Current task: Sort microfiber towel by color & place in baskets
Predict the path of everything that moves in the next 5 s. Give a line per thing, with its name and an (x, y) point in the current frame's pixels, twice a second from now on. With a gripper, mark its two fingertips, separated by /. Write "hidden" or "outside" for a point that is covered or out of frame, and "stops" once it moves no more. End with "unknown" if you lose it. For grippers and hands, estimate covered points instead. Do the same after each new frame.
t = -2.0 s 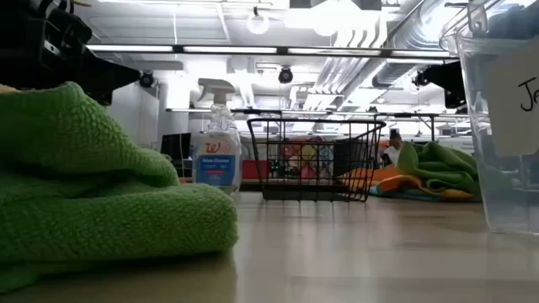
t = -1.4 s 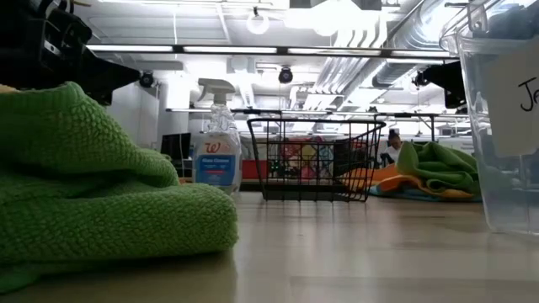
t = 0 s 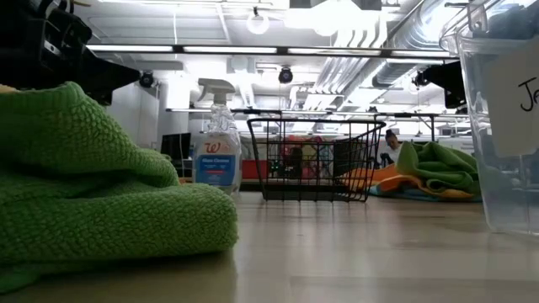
green microfiber towel: (440, 168) (440, 168) (440, 168) (440, 168) (440, 168) (440, 168) (440, 168) (439, 169) (420, 167) (376, 158) (331, 149)
robot's right gripper: (424, 77)/(424, 77) (424, 77)/(424, 77) (424, 77)/(424, 77) (424, 77)/(424, 77) (426, 24)/(426, 24) (410, 15)/(410, 16) (424, 95)/(445, 105) (419, 146)/(449, 149) (425, 158)/(427, 158) (369, 17)/(370, 17) (323, 100)/(323, 101)

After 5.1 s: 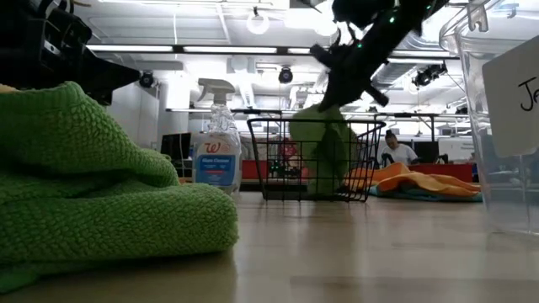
green microfiber towel: (323, 147) (311, 165) (305, 175) stops
green microfiber towel: (139, 167) (139, 167) (139, 167) (139, 167) (139, 167) (141, 166) (182, 123) (258, 72) (307, 61) (317, 88) (304, 135)
orange microfiber towel: (152, 182) (152, 182) (152, 182) (152, 182) (152, 182) (152, 182) (154, 173) stops
robot's left gripper: (140, 76)/(140, 76) (140, 76)/(140, 76) (141, 65)/(141, 65) (155, 2)/outside (116, 142)/(130, 140) (138, 173)/(154, 173) (187, 97)/(188, 97) outside (314, 40)/(314, 40) (315, 32)/(315, 32) (299, 101)/(300, 100)
robot's right gripper: (319, 112)/(321, 113) (306, 88)/(321, 98) outside/(301, 19) outside/(320, 9) (334, 18)/(346, 31) (354, 30)/(364, 39) (359, 17)/(370, 27) outside outside/(385, 2) stops

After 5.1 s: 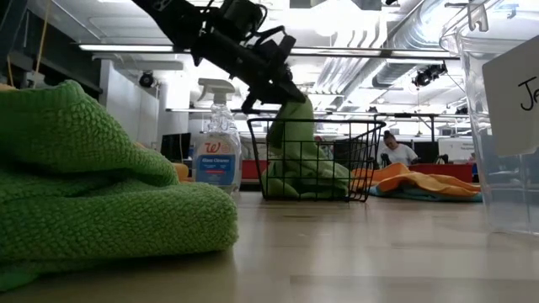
green microfiber towel: (305, 177) (305, 177) (305, 178) (305, 178) (305, 178) (305, 178) (311, 179) (330, 180) stops
green microfiber towel: (302, 145) (303, 146) (305, 148) (307, 150) (306, 150) (304, 155) (314, 163) (338, 162) (337, 148) (331, 154) (332, 158)
black wire basket: (316, 159) (316, 159) (316, 159) (316, 159) (316, 159) (316, 159) (322, 159) (344, 158) stops
robot's left gripper: (301, 101)/(304, 98) (289, 81)/(298, 64) (269, 85)/(278, 66) (283, 110)/(295, 105) (291, 67)/(302, 60) (280, 119)/(282, 119) (301, 165)/(301, 165) (321, 126)/(321, 126) (316, 85)/(316, 85) (333, 85)/(337, 80) (282, 74)/(288, 65)
robot's right gripper: outside/(388, 3) outside/(388, 3) outside/(388, 3) (368, 4)/(383, 10) (366, 13)/(382, 16) (373, 16)/(388, 18) (373, 16)/(389, 18) (371, 15)/(388, 18) (371, 34)/(385, 37) (371, 53)/(381, 59) (343, 66)/(350, 79)

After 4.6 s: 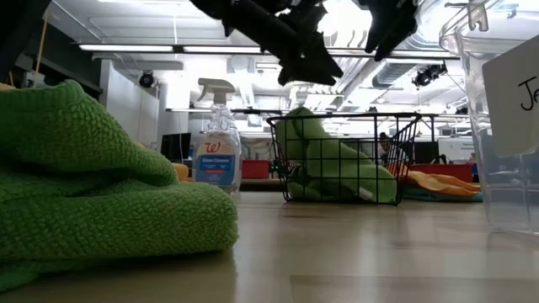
green microfiber towel: (330, 157) (333, 159) (335, 161) (338, 164) (345, 167) (346, 165) (346, 164) (346, 164) (346, 164) (342, 164) (336, 164)
robot's left gripper: (332, 81)/(338, 74) (271, 65)/(277, 55) (230, 18)/(235, 0) (223, 24)/(228, 6) (221, 27)/(227, 10) (220, 29)/(226, 13) (219, 31)/(226, 15) (219, 31)/(226, 14) (219, 31)/(226, 14) (218, 32)/(225, 17) (225, 40)/(230, 20)
robot's right gripper: (368, 53)/(376, 61) (334, 76)/(340, 87) (294, 109)/(294, 109) (341, 148)/(341, 148) (359, 176)/(359, 176) (366, 152)/(366, 152) (388, 111)/(392, 110) (408, 131)/(408, 130) (393, 144)/(393, 144) (372, 141)/(372, 141) (379, 123)/(379, 123)

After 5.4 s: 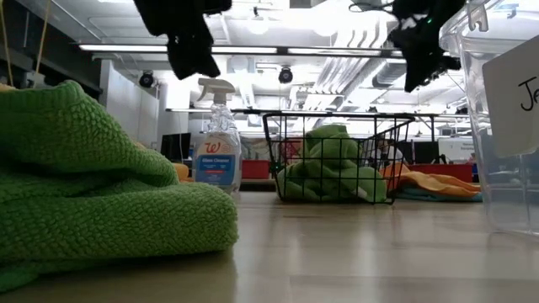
green microfiber towel: (97, 189) (97, 189) (98, 190) (103, 189) (103, 189) (103, 189) (105, 191) (127, 194) (269, 60) (330, 4) (313, 69)
teal microfiber towel: hidden hidden hidden hidden hidden hidden hidden hidden (181, 174) (307, 202) (307, 202)
orange microfiber towel: (8, 160) (8, 160) (8, 160) (17, 157) (17, 157) (17, 157) (20, 156) (35, 150) (37, 138) (77, 178) (77, 178)
robot's left gripper: (217, 75)/(211, 49) (230, 153)/(208, 139) (204, 212)/(166, 207) (218, 110)/(218, 110) (226, 82)/(219, 77) (200, 108)/(179, 67) (180, 168)/(145, 146) (169, 181)/(167, 180) outside outside (305, 23)/(305, 23)
robot's right gripper: (407, 90)/(407, 90) (411, 84)/(411, 84) (411, 85)/(411, 85) (412, 85)/(412, 85) (409, 84)/(409, 84) (401, 80)/(401, 80) (396, 71)/(396, 71) (395, 64)/(395, 64) (395, 63)/(395, 63) (401, 56)/(401, 56) (405, 51)/(405, 51)

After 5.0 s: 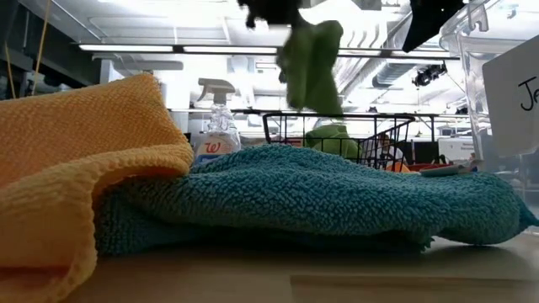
green microfiber towel: (313, 69) (322, 99) (331, 129) (334, 141) stops
orange microfiber towel: hidden hidden hidden hidden hidden hidden hidden (173, 145) (291, 13) hidden hidden
robot's left gripper: (305, 23)/(305, 23) (334, 119)/(334, 119) (334, 118)/(345, 110) (309, 71)/(325, 52) (185, 95)/(206, 90) (121, 150)/(143, 150) (133, 157)/(154, 154) (166, 126)/(166, 126) outside outside outside
robot's right gripper: (405, 51)/(405, 51) (405, 51)/(405, 51) (406, 52)/(406, 52) (431, 63)/(431, 63) (417, 57)/(417, 57) (392, 68)/(392, 68) (387, 79)/(387, 79) (408, 46)/(408, 46) (423, 32)/(423, 32) (423, 33)/(423, 33) (427, 36)/(427, 36)

